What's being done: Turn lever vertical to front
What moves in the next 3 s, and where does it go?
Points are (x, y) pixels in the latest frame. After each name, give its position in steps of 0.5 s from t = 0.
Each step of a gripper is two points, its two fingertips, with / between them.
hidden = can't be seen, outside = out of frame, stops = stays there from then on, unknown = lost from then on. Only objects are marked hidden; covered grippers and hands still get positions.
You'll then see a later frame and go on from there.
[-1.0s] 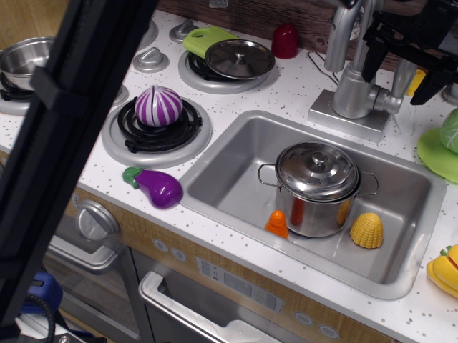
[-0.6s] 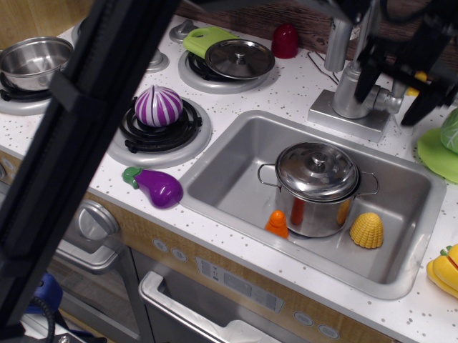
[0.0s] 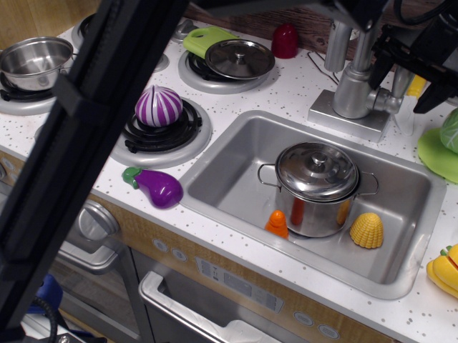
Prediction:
silver faucet lever: (400, 84) (400, 84) (400, 84) (399, 87) (395, 95) (390, 112) (386, 120)
black gripper: (373, 89)/(418, 112) (382, 73)/(427, 96) (385, 65)/(429, 87) (391, 73)/(415, 84) (384, 89)/(409, 99) (373, 120)/(399, 129) (367, 134)/(395, 141)

